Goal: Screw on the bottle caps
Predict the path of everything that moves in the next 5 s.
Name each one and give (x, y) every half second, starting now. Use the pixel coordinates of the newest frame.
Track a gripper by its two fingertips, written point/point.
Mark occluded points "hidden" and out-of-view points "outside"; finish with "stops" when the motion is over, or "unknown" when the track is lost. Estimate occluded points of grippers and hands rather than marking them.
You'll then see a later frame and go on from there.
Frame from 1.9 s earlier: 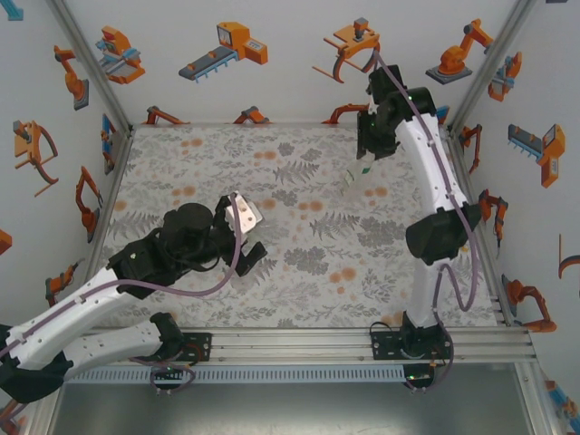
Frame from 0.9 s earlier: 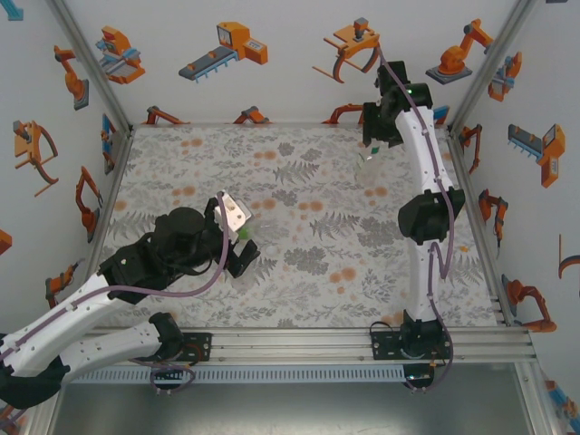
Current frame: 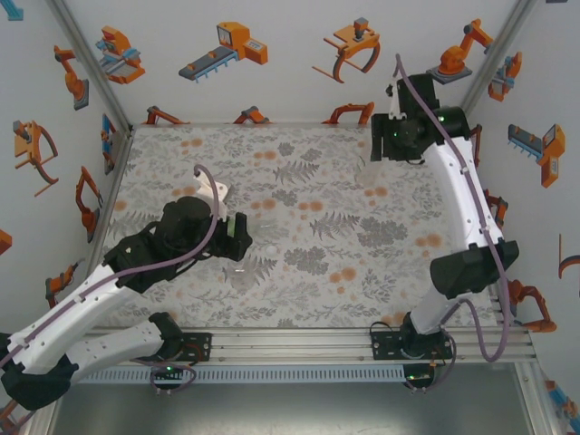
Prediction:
clear unlabelled bottle: (241, 275) (241, 275) (241, 275) (241, 275) (242, 275) (254, 269) (279, 256) (285, 249) (283, 247) (275, 242) (264, 235)
robot's left gripper: (227, 214)/(251, 223) (206, 230)/(231, 231) (200, 235)/(225, 235) (192, 236)/(221, 237) (192, 236)/(222, 237) (208, 230)/(237, 234) (238, 223)/(260, 240) (263, 221)/(277, 250) (282, 226)/(293, 251) (287, 233)/(294, 249) (270, 229)/(280, 244)
robot's right gripper: (374, 141)/(395, 141) (311, 208)/(326, 200) (253, 258)/(263, 233) (228, 269)/(235, 241) (223, 265)/(228, 247) (240, 256)/(246, 239) (275, 225)/(287, 214) (283, 207)/(295, 206) (282, 205)/(294, 207) (283, 204)/(295, 207) (290, 194)/(310, 195)

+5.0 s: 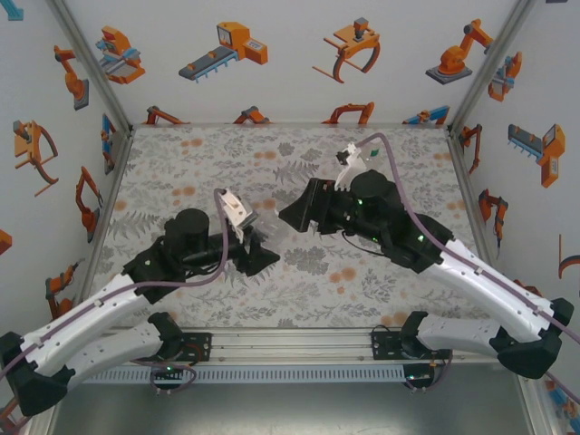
clear unlabelled bottle: (264, 235) (246, 235) (229, 235) (222, 236) (222, 236) (222, 236) (228, 234) (236, 233) stops
white and blue bottle cap: (272, 249) (272, 249) (272, 249) hidden hidden hidden hidden hidden (314, 267) stops
robot's left gripper: (271, 229)/(280, 244) (238, 227)/(251, 242) (229, 232)/(241, 247) (223, 234)/(236, 248) (224, 235)/(237, 249) (224, 235)/(237, 249) (224, 236)/(237, 249) (238, 233)/(250, 247) stops
robot's right gripper: (290, 194)/(309, 195) (292, 216)/(310, 216) (268, 232)/(282, 230) (257, 239)/(273, 236) (257, 240)/(272, 237) (253, 236)/(266, 233) (262, 237)/(272, 234) (308, 249)/(318, 248) stops

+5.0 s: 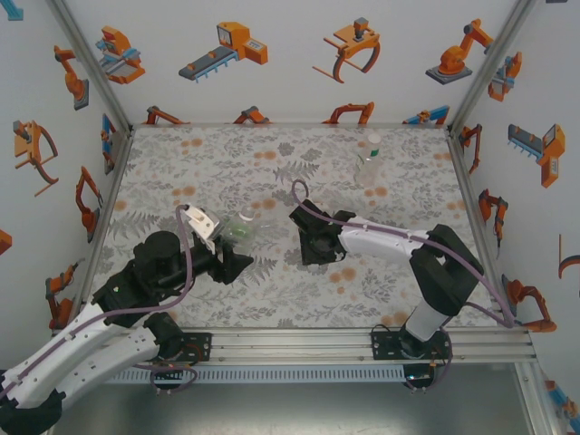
clear unlabelled bottle: (237, 232) (236, 232) (236, 233) (237, 233) (238, 232) (238, 232) (238, 232) (239, 231) (241, 232) (247, 238) (261, 250)
robot's left gripper: (239, 233)/(252, 246) (238, 233)/(251, 246) (238, 233)/(250, 246) (238, 233)/(251, 246) (240, 233)/(253, 246) (240, 233)/(253, 246) (240, 233)/(253, 246) (241, 233)/(253, 246) (242, 233)/(255, 246) (252, 239)/(262, 256) (266, 242)/(270, 263)
robot's right gripper: (305, 249)/(317, 248) (304, 250)/(317, 250) (306, 252)/(314, 252) (306, 248)/(311, 249) (321, 247)/(331, 253) (315, 241)/(327, 244) (310, 253)/(322, 252) (309, 252)/(321, 251) (308, 251)/(318, 250) (303, 237)/(313, 236) (310, 222)/(318, 215)

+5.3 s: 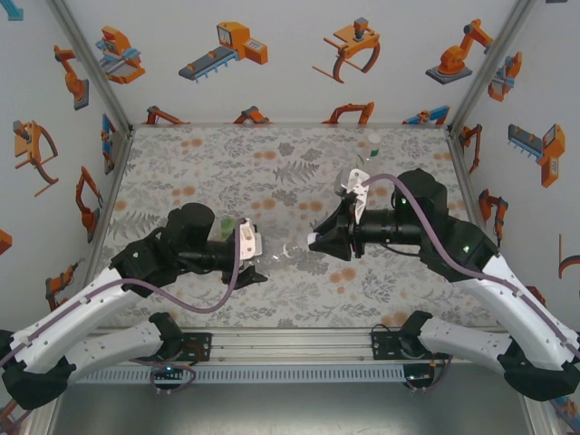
white and blue bottle cap: (313, 239) (309, 246) (306, 253) (304, 255) (302, 255) (300, 256) (298, 256) (302, 252) stops
robot's right gripper: (307, 232)/(310, 219) (302, 249)/(301, 234) (300, 254)/(299, 239) (297, 252)/(297, 237) (295, 256)/(294, 241) (292, 248)/(295, 236) (301, 235)/(308, 242) (305, 216)/(321, 228) (302, 228)/(316, 209) (305, 266)/(301, 240) (301, 263)/(297, 243)

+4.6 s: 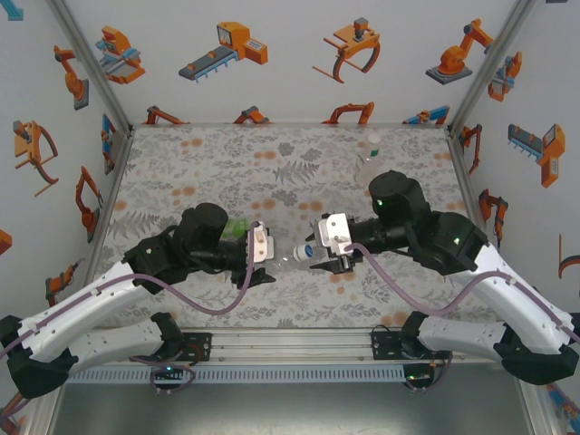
robot's right gripper: (304, 265)/(300, 241) (299, 261)/(296, 243) (297, 256)/(296, 241) (295, 238)/(302, 235) (301, 231)/(310, 238) (300, 217)/(316, 212) (303, 261)/(300, 233) (299, 261)/(295, 240) (294, 250)/(294, 236) (301, 229)/(308, 231) (302, 225)/(315, 233)

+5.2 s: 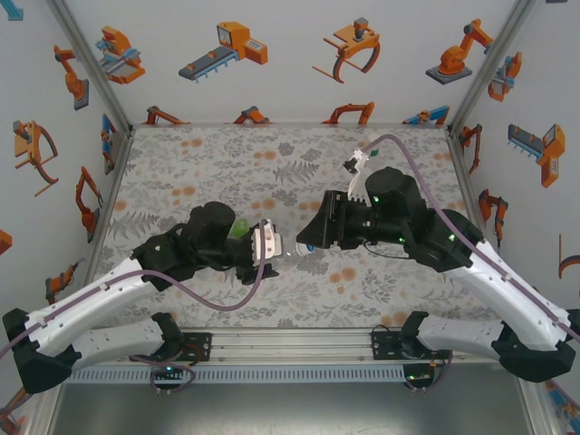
robot's right gripper: (303, 217)/(318, 218) (306, 258)/(305, 231) (302, 263)/(297, 241) (302, 262)/(297, 243) (299, 259)/(296, 245) (296, 249)/(298, 236) (311, 225)/(318, 230) (315, 206)/(327, 207) (303, 244)/(305, 220) (303, 259)/(298, 239) (299, 257)/(296, 243)

